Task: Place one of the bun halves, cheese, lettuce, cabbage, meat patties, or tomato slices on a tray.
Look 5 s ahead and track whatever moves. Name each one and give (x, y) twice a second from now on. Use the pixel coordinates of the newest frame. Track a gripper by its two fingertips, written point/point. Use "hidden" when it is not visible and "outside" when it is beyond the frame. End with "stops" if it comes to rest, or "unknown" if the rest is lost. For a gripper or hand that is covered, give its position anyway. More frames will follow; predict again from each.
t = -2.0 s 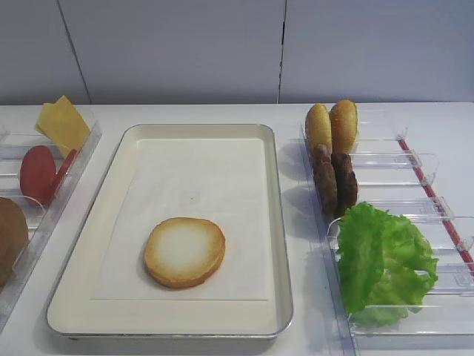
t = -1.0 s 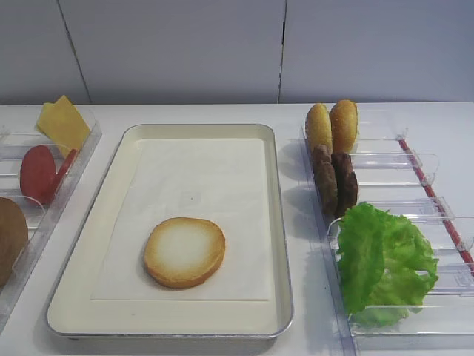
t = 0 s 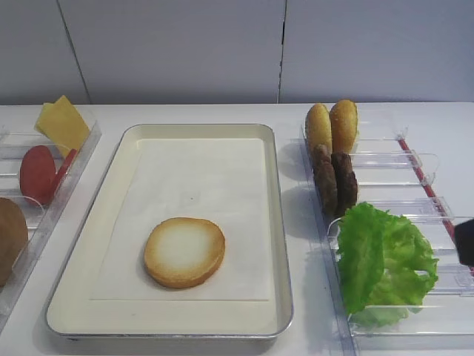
green lettuce leaf: (361, 257) (361, 257) (361, 257) (361, 257) (361, 257) (353, 239) (339, 207) (310, 179) (175, 204) (149, 228) (144, 243)
robot's right gripper: outside (408, 234)/(440, 242) (382, 232)/(413, 242) (350, 229)/(381, 234) (350, 241)/(385, 246) (360, 236)/(366, 237) (358, 209)/(362, 209) (306, 153)/(310, 154) (176, 179)/(181, 179) (139, 208)/(144, 207) (137, 219)/(142, 219)

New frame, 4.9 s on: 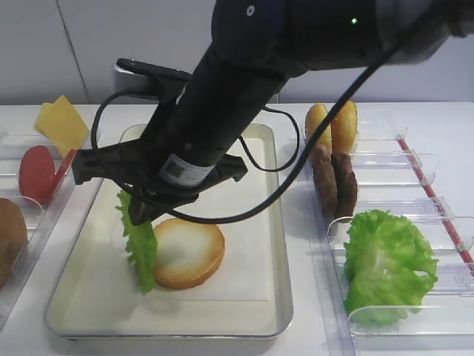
green lettuce leaf: (140, 242) (166, 247) (168, 250) (176, 249) (180, 249) stops
robot's right gripper: (132, 218)/(137, 217) (180, 217)/(185, 216) (175, 224)/(190, 219) (172, 234)/(219, 213) (204, 223)/(248, 196) (252, 159)/(301, 127) (360, 183)/(414, 145) outside outside stops

